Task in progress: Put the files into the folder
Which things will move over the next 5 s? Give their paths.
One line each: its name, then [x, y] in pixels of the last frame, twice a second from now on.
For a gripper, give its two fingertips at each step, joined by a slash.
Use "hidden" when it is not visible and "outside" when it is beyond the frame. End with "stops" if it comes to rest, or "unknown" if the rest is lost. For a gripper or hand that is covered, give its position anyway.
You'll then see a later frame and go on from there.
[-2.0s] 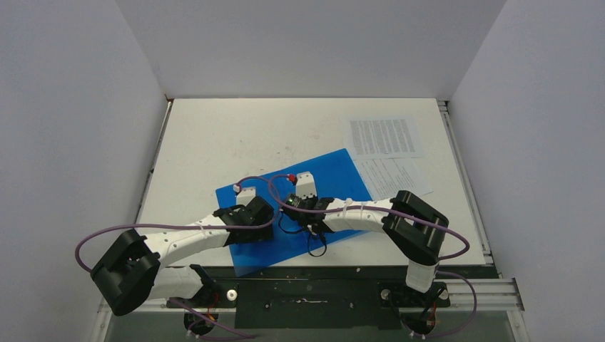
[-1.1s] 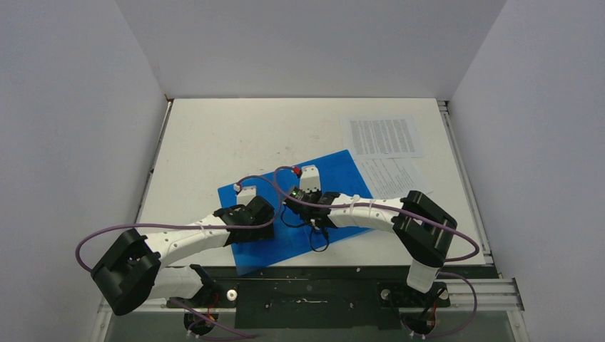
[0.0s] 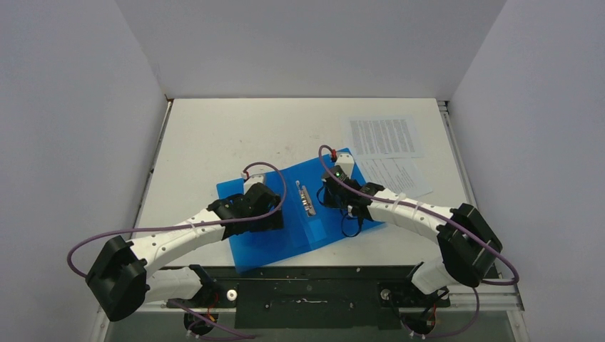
blue folder: [297, 206] [297, 206] [297, 206] [297, 206] [292, 206] [284, 205] stops
robot's left gripper: [254, 225]/[281, 223] [268, 224]/[293, 223] [271, 225]/[296, 224] [270, 225]/[295, 225] [270, 225]/[294, 224] [269, 224]/[294, 224] [295, 194]/[319, 194] [333, 180]/[357, 180] [359, 169]/[381, 169] [356, 178]/[378, 179] [358, 180]/[379, 181]
robot's right gripper: [326, 196]/[329, 196] [360, 181]/[370, 183] [375, 182]/[393, 187] [369, 194]/[386, 200] [355, 197]/[370, 202] [344, 203]/[359, 207] [361, 187]/[387, 195] [391, 178]/[415, 192] [404, 179]/[425, 196] [400, 184]/[420, 201] [393, 174]/[412, 191]

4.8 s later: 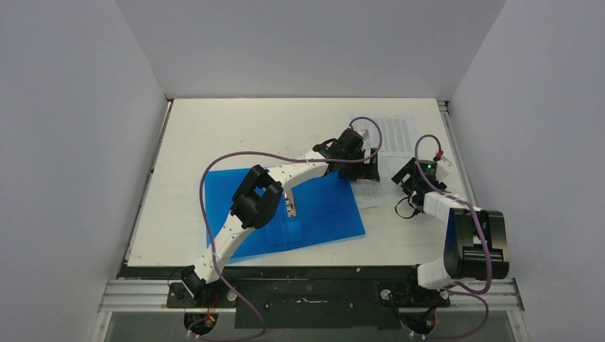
sparsely printed paper sheet: [382, 180] [380, 180] [382, 183] [387, 186] [407, 164] [390, 147] [353, 151] [320, 176] [305, 193] [302, 199] [300, 203]
robot's left gripper: [357, 179]/[378, 180] [359, 182]/[380, 183] [363, 184]/[383, 185] [367, 189]/[386, 190] [381, 164]/[398, 166] [355, 164]/[374, 169] [307, 157]/[327, 163] [267, 166]/[290, 176] [260, 186]/[280, 202] [273, 198]/[282, 215] [280, 210]/[280, 211]
robot's right gripper: [397, 178]/[417, 195] [392, 174]/[410, 190] [395, 186]/[400, 191] [406, 186]/[408, 189] [422, 165]/[425, 167] [419, 131]/[422, 132] [377, 136]/[380, 136] [334, 165]/[335, 163] [323, 183]/[323, 180] [321, 189]/[321, 185] [325, 198]/[325, 181]

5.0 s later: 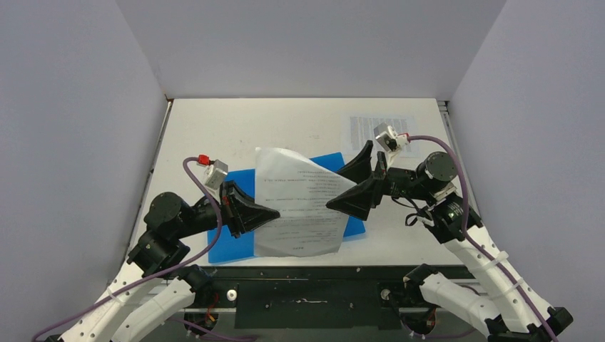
sparsely printed paper sheet: [300, 203] [295, 205] [297, 201] [297, 194] [300, 194] [303, 195] [308, 188] [318, 185] [330, 187] [327, 194] [326, 197]
robot's left gripper: [279, 210]/[280, 211] [273, 208]/[273, 209] [277, 209]/[277, 210] [274, 202]/[274, 203] [276, 201]/[276, 202] [278, 199]/[278, 200] [261, 187]/[272, 192] [253, 201]/[274, 196] [256, 212]/[278, 205] stops
robot's right gripper: [327, 202]/[328, 177] [333, 209]/[337, 185] [335, 205]/[330, 182] [334, 205]/[330, 190] [328, 203]/[326, 196] [322, 199]/[322, 197] [323, 188]/[324, 186] [324, 189]/[326, 188] [331, 179]/[332, 179] [328, 181]/[330, 181] [327, 186]/[329, 186]

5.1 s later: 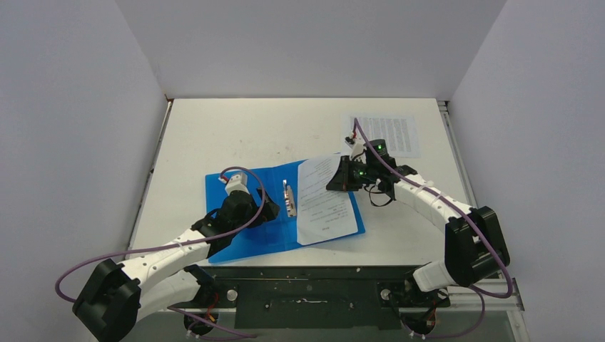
robot's right gripper: [327, 187]/[329, 187] [323, 187]/[325, 187] [321, 187]/[322, 187] [320, 186]/[322, 185] [319, 187]/[321, 187] [318, 191]/[320, 191] [317, 191]/[318, 190] [314, 191]/[316, 190] [310, 192]/[325, 187] [316, 195]/[337, 189] [322, 196]/[346, 190]

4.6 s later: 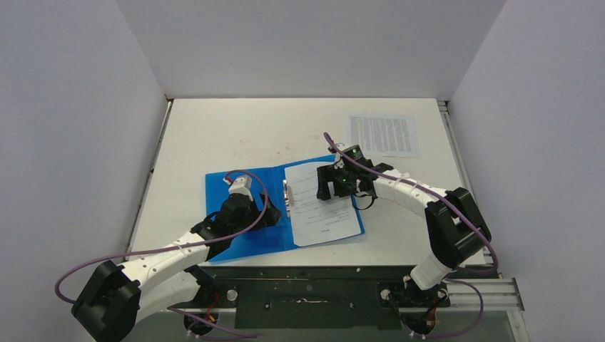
robot's left gripper: [258, 216]/[280, 212] [259, 217]/[281, 213] [259, 217]/[281, 213] [259, 217]/[281, 213] [262, 200]/[285, 197] [288, 160]/[311, 157] [329, 131]/[351, 130] [355, 120]/[373, 121] [352, 135]/[369, 133] [352, 142]/[367, 139] [360, 151]/[375, 151]
robot's right gripper: [318, 196]/[340, 191] [323, 196]/[347, 190] [319, 190]/[344, 185] [325, 190]/[351, 185] [340, 176]/[367, 174] [363, 154]/[391, 160] [388, 155]/[412, 167] [396, 152]/[417, 167] [392, 154]/[410, 170] [386, 147]/[403, 163] [384, 145]/[398, 162]

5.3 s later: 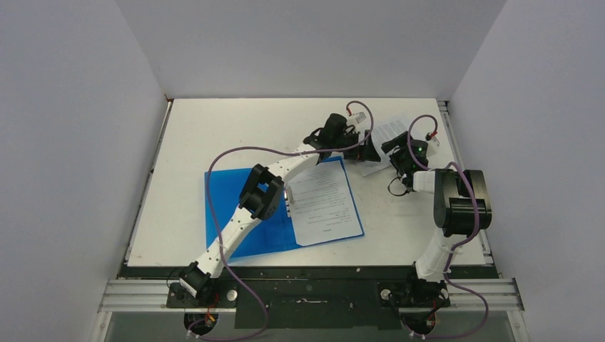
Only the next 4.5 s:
densely printed paper sheet: [384, 147] [390, 162] [388, 173] [389, 175] [395, 173] [395, 163] [380, 144] [355, 146] [313, 159] [296, 163]
robot's left gripper: [365, 159]/[380, 160] [378, 182]/[392, 184] [382, 200]/[394, 202] [382, 203]/[393, 204] [385, 196]/[396, 198] [368, 156]/[384, 160] [306, 166]/[326, 166] [278, 165]/[289, 162] [277, 168]/[281, 166] [276, 167]/[277, 167]
robot's right gripper: [384, 145]/[397, 163] [386, 155]/[400, 174] [390, 176]/[397, 185] [392, 190]/[394, 192] [402, 186]/[404, 187] [415, 172]/[417, 173] [405, 154]/[407, 155] [371, 156]/[373, 156] [328, 171]/[329, 171] [326, 169]/[327, 169]

